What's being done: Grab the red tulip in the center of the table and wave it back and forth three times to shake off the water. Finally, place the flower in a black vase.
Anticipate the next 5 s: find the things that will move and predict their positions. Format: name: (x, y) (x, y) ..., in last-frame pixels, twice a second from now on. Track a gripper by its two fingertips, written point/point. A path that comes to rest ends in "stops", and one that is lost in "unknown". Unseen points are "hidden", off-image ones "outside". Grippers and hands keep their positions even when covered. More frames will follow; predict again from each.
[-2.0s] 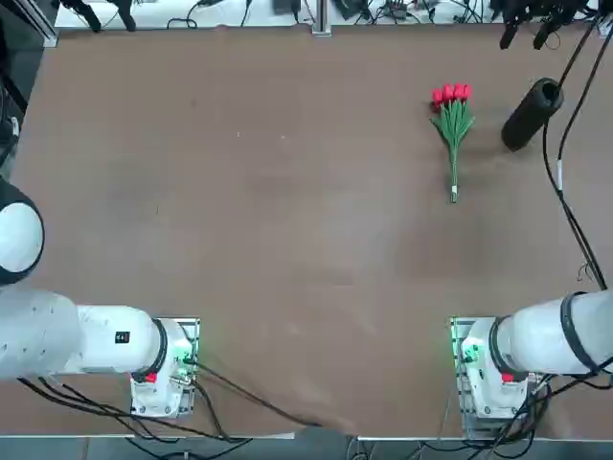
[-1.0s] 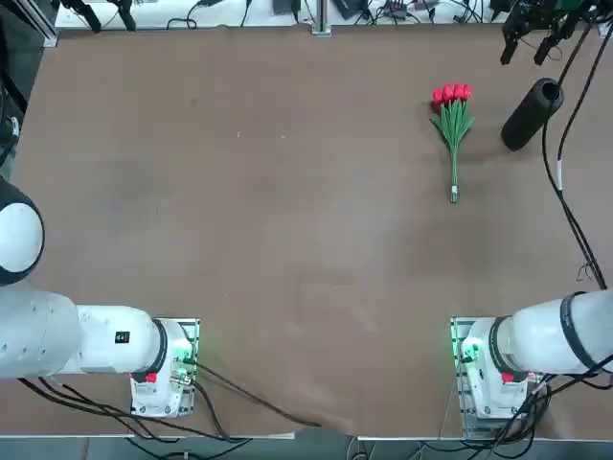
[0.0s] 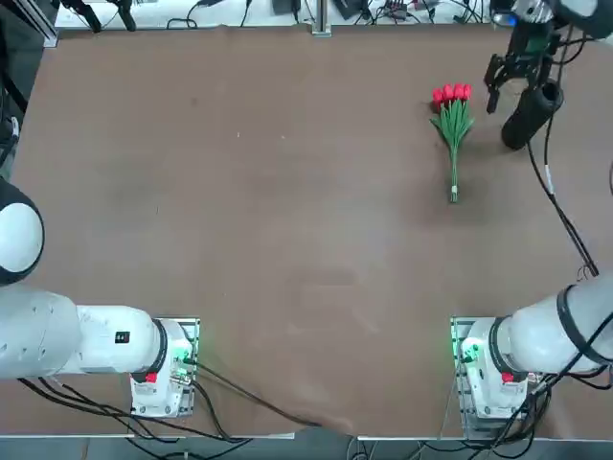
red tulip bouquet: (452, 132) (452, 132) (452, 132) (452, 132) (452, 132) (452, 132) (452, 132) (454, 132) (454, 132) (460, 114) (490, 59)
right gripper: (490, 111)/(523, 111) (471, 126)/(500, 131) (455, 138)/(481, 146) (450, 141)/(474, 149) (445, 144)/(469, 153) (442, 147)/(463, 156) (445, 149)/(461, 155) (449, 151)/(458, 154) (450, 151)/(457, 154) (455, 133)/(462, 135) (484, 76)/(492, 78)

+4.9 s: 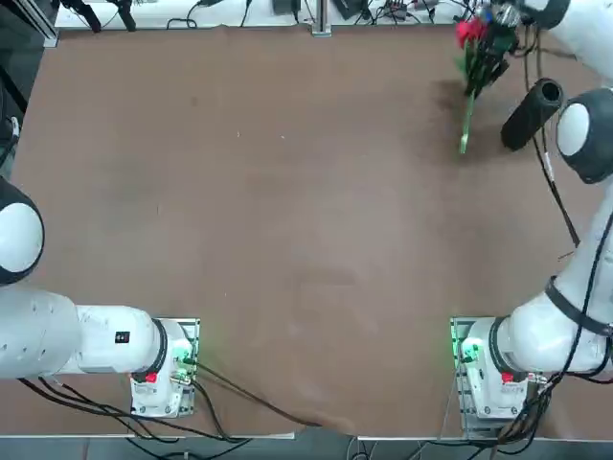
red tulip bouquet: (475, 73) (534, 19) (596, 8) (553, 6) (473, 5) (502, 5) (561, 6) (519, 6) (477, 6) (485, 6) (563, 7)
right gripper: (468, 93)/(476, 96) (530, 24)/(538, 26) outside outside (467, 7)/(477, 8) (497, 6)/(507, 8) outside (493, 9)/(504, 11) (469, 15)/(480, 17) (477, 15)/(487, 17) outside

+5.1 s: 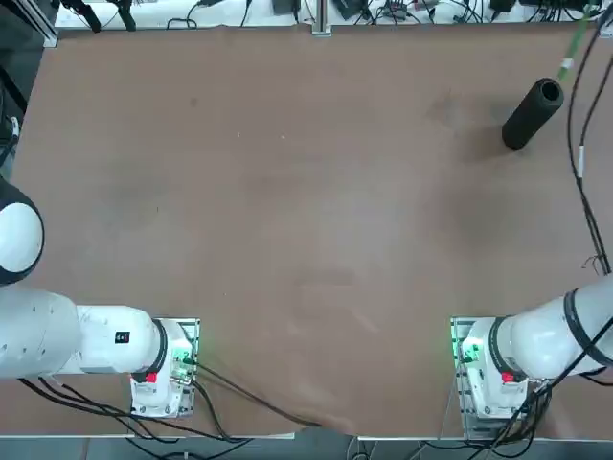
red tulip bouquet: (589, 8) (584, 8) (528, 13) (471, 18) (522, 8) (598, 11) (605, 16) (600, 25) (596, 34) (580, 46) (570, 64)
right gripper: outside outside outside (446, 38)/(457, 41) (486, 24)/(496, 27) outside outside outside (585, 41)/(593, 45) (567, 55)/(576, 59) (561, 53)/(583, 63)

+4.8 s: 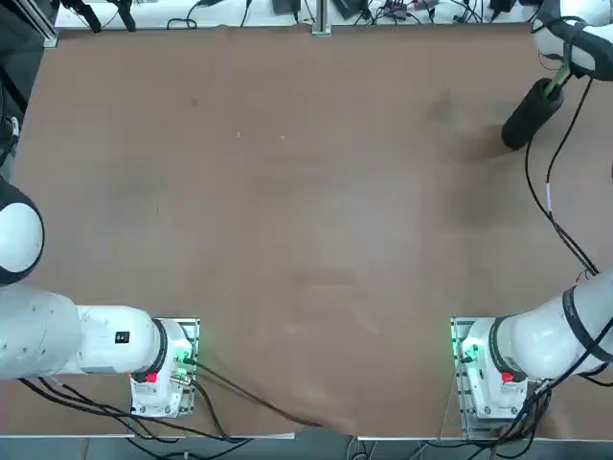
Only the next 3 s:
red tulip bouquet: (578, 50) (562, 79) stops
right gripper: (566, 55)/(578, 60) (556, 52)/(588, 66) (541, 49)/(574, 62) (527, 46)/(561, 58) (529, 23)/(562, 28) outside (507, 23)/(540, 20)

